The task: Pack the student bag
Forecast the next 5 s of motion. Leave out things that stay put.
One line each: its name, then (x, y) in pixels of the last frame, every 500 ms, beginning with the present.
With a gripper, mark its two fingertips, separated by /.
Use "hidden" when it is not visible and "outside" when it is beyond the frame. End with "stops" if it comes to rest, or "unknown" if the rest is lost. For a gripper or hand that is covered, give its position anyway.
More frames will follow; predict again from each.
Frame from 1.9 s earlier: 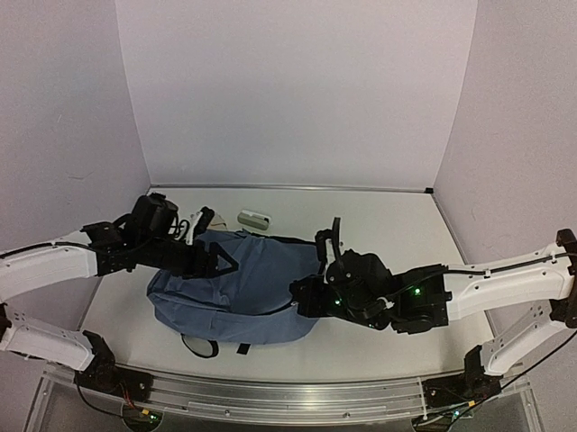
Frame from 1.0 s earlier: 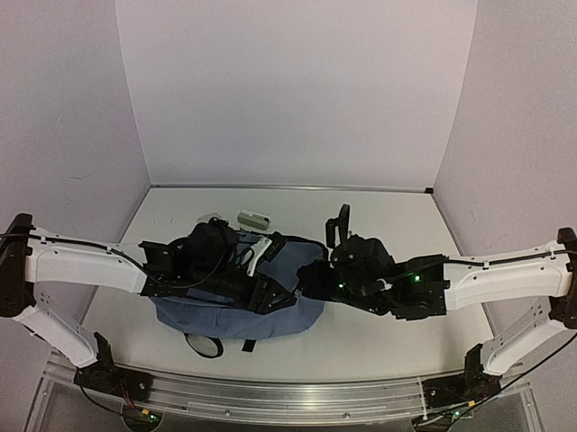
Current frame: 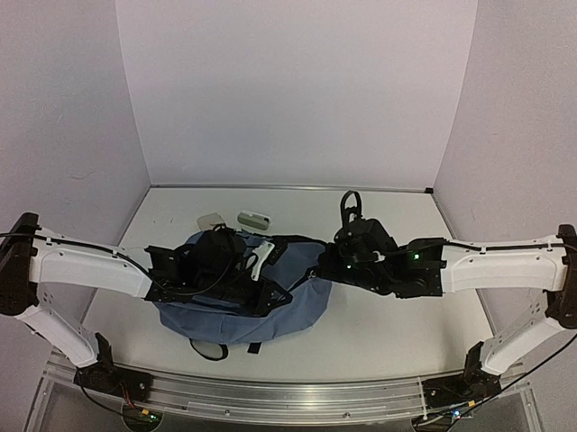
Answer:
blue backpack: (243, 287) (236, 290) (230, 293) (232, 293) (232, 294) (230, 301) (226, 305) stops
left gripper: (293, 298)/(290, 301) (269, 304)/(266, 309) (280, 310)/(278, 314) (282, 302)/(279, 306) (279, 302)/(276, 305) (258, 331)/(255, 335) (279, 304)/(276, 310) (300, 309)/(296, 315) (305, 316)/(299, 321) (304, 318)/(297, 324) (302, 319)/(296, 325)
right gripper: (314, 270)/(316, 274) (300, 267)/(303, 274) (266, 279)/(272, 291) (293, 275)/(295, 281) (301, 266)/(304, 273) (310, 240)/(317, 258) (310, 271)/(314, 282) (315, 297)/(317, 305) (314, 307)/(318, 314) (312, 313)/(316, 321) (312, 318)/(320, 328)

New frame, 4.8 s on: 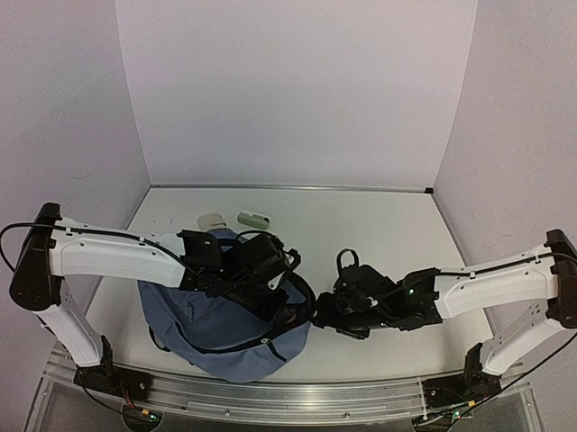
left gripper: (303, 320)/(297, 325) (301, 318)/(294, 325) (286, 308)/(281, 314) (257, 298)/(253, 303) (259, 311)/(256, 316) (261, 332)/(257, 337) (264, 339)/(261, 344) (267, 335)/(264, 339) (273, 336)/(270, 340) (269, 345)/(266, 348) (276, 336)/(272, 340)
right gripper: (310, 316)/(315, 324) (315, 320)/(325, 333) (286, 342)/(293, 346) (264, 357)/(269, 354) (266, 345)/(268, 351) (274, 335)/(276, 340) (281, 330)/(284, 334) (292, 320)/(295, 324) (312, 301)/(315, 305) (326, 289)/(328, 294) (323, 285)/(326, 289)

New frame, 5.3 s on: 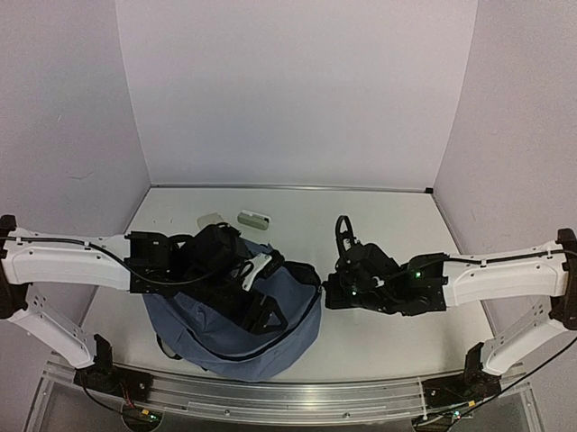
blue backpack: (231, 306) (231, 307) (232, 307) (232, 310) (231, 313) (229, 315) (228, 314) (234, 312) (248, 307) (261, 302) (261, 302)
left gripper: (288, 324)/(284, 329) (314, 306)/(304, 315) (322, 297)/(314, 308) (317, 310)/(312, 317) (311, 324)/(307, 328) (304, 332)/(301, 335) (300, 335)/(297, 338) (309, 318)/(306, 322) (329, 284)/(326, 289) (349, 250)/(346, 256) (262, 240)/(259, 245)
right gripper: (322, 283)/(325, 288) (326, 286)/(329, 290) (328, 287)/(330, 291) (322, 285)/(324, 290) (313, 283)/(316, 287) (300, 273)/(303, 278) (289, 268)/(291, 273) (301, 262)/(307, 269) (333, 254)/(344, 266) (365, 247)/(381, 263) (352, 287)/(358, 297)

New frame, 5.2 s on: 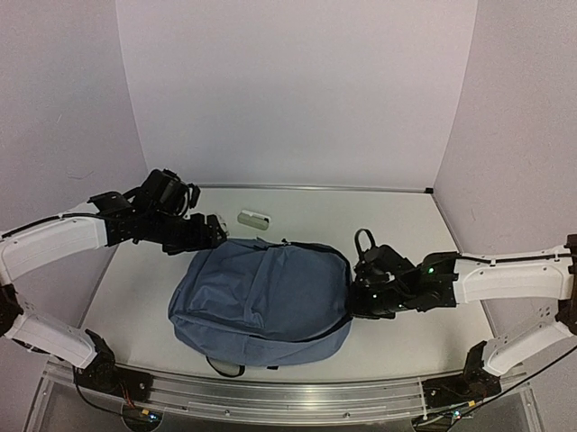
blue backpack: (261, 302) (304, 288) (335, 278) (338, 279) (353, 285) (373, 300) stops
left gripper: (227, 236)/(224, 241) (243, 236)/(240, 241) (261, 238)/(258, 243) (283, 246)/(280, 250) (294, 270)/(291, 274) (317, 298)/(314, 303) (320, 283)/(317, 289) (324, 282)/(321, 287) (321, 286)/(318, 290) (319, 287)/(316, 291) (316, 285)/(313, 289)
right gripper: (346, 303)/(349, 311) (370, 255)/(372, 261) (389, 218)/(394, 226) (394, 215)/(406, 229) (383, 221)/(397, 235) (345, 246)/(365, 260) (332, 256)/(352, 272) (325, 263)/(341, 278) (326, 270)/(338, 280) (327, 273)/(335, 279) (329, 268)/(332, 272)

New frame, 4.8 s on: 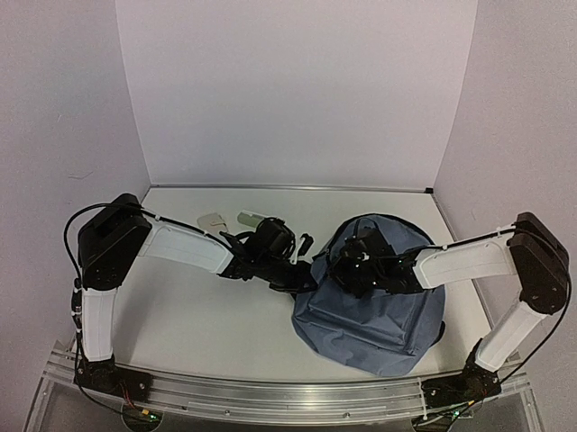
blue backpack: (372, 299) (366, 298) (360, 296) (351, 295) (325, 292) (318, 292) (316, 293) (316, 293) (317, 293) (322, 293) (316, 296)
left gripper: (318, 285)/(316, 290) (312, 284)/(309, 288) (306, 282)/(303, 286) (295, 281)/(292, 285) (267, 277)/(264, 281) (257, 269)/(254, 274) (253, 268)/(245, 275) (249, 287)/(229, 301) (255, 301)/(238, 311) (255, 296)/(252, 301) (253, 260)/(251, 264)
right gripper: (328, 271)/(331, 275) (330, 262)/(333, 267) (332, 254)/(335, 258) (342, 261)/(345, 264) (364, 273)/(367, 277) (367, 277)/(373, 285) (358, 274)/(366, 286) (328, 259)/(334, 272) (318, 260)/(325, 272) (331, 266)/(335, 272) (328, 273)/(334, 280)

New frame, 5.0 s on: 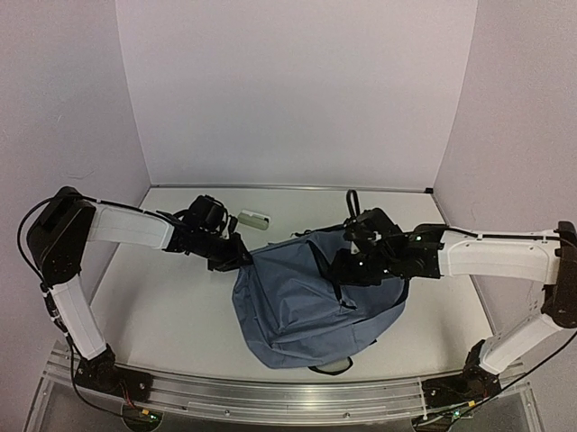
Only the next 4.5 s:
blue backpack: (316, 296) (315, 296) (315, 296) (315, 296) (312, 298) (310, 301) (308, 305) stops
left gripper: (253, 260)/(251, 264) (247, 243)/(228, 256) (252, 254)/(233, 266) (259, 262)/(239, 273) (261, 263)/(241, 274) (265, 262)/(248, 271) (272, 260)/(258, 268) (278, 258)/(268, 265) (300, 268)/(292, 275) (322, 277)/(316, 286)
right gripper: (328, 273)/(334, 280) (314, 267)/(325, 277) (315, 280)/(325, 288) (308, 288)/(322, 296) (298, 272)/(311, 279) (303, 272)/(312, 280) (311, 278)/(317, 287) (320, 284)/(322, 293) (325, 286)/(328, 295) (330, 288)/(334, 296)

